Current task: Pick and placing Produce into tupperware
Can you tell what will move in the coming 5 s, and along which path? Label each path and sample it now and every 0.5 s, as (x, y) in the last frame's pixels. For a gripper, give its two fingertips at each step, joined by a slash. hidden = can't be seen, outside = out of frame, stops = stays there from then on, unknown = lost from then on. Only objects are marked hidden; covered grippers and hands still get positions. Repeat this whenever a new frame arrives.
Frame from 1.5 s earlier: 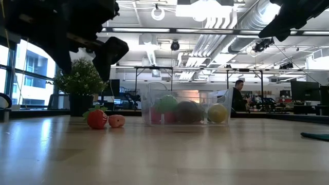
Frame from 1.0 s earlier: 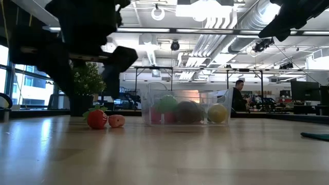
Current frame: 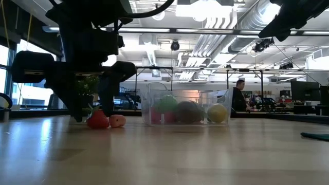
red toy strawberry: (98, 118) (96, 118) (95, 119) (95, 119) (96, 119) (95, 119) (95, 119) (91, 119) (96, 110) (149, 53) (174, 58)
robot's left gripper: (109, 117)/(84, 122) (107, 123)/(84, 127) (104, 125)/(86, 128) (103, 125)/(86, 128) (104, 125)/(86, 127) (106, 125)/(85, 126) (109, 124)/(91, 125) (103, 125)/(91, 126) (108, 118)/(97, 118) (174, 31)/(169, 27) (184, 65)/(180, 63)

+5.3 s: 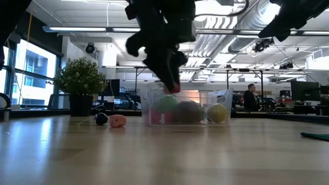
red toy strawberry: (172, 87) (169, 97) (165, 108) (163, 116) stops
robot's left gripper: (178, 88)/(173, 88) (176, 95)/(172, 95) (177, 95)/(170, 96) (179, 63)/(172, 60) (172, 53)/(165, 50) (171, 52)/(164, 49) (186, 41)/(179, 36) (176, 51)/(169, 46) (149, 51)/(141, 47) (114, 92)/(104, 90) (106, 107)/(98, 105)

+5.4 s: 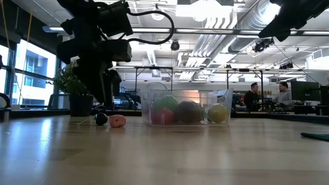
dark toy cherry with stem: (101, 119) (101, 119) (101, 119) (101, 119) (101, 119) (102, 119) (103, 119) (111, 119) stops
robot's left gripper: (110, 106)/(104, 103) (109, 108)/(102, 107) (111, 116)/(104, 116) (107, 124)/(100, 125) (107, 124)/(100, 126) (107, 124)/(101, 126) (107, 124)/(103, 125) (122, 99)/(120, 99) (120, 86)/(118, 86) (121, 100)/(113, 101) (118, 112)/(111, 114)

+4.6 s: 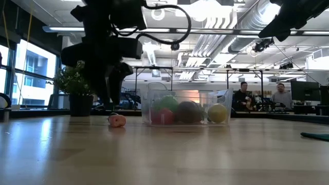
dark toy cherry with stem: (114, 119) (114, 119) (114, 119) (114, 115) (114, 112) (124, 98) (172, 41) (168, 82) (167, 89) (166, 96) (165, 104)
robot's left gripper: (118, 104)/(109, 104) (118, 113)/(110, 115) (119, 121)/(112, 124) (117, 123)/(110, 126) (115, 124)/(111, 126) (121, 106)/(116, 106) (175, 45)/(172, 43) (172, 89)/(169, 87) (172, 92)/(168, 91) (162, 75)/(154, 71) (133, 46)/(125, 42)

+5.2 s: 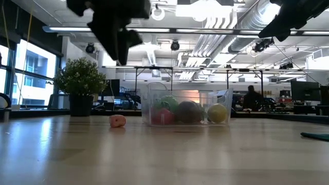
small pink toy produce: (117, 121) (117, 121) (117, 121) (118, 121) (118, 121) (123, 104) (134, 62) (178, 54) (197, 80) (200, 93) hidden
robot's left gripper: (124, 64)/(117, 60) (119, 99)/(112, 96) (120, 111)/(110, 108) (122, 123)/(110, 122) (124, 122)/(117, 122) (122, 121)/(118, 121) (136, 70)/(133, 66) (183, 45)/(182, 43) (199, 82)/(199, 81) (201, 92)/(200, 92) (199, 93)/(198, 94)

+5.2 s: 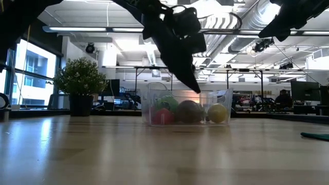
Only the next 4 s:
robot's left gripper: (198, 91)/(197, 90) (179, 33)/(177, 29) outside outside outside outside (76, 0)/(76, 0) outside (74, 2)/(74, 2)
robot's right gripper: (259, 37)/(259, 38) (259, 37)/(259, 38) (259, 37)/(259, 38) (259, 37)/(259, 38) (259, 37)/(259, 38) (248, 22)/(248, 23) outside outside outside

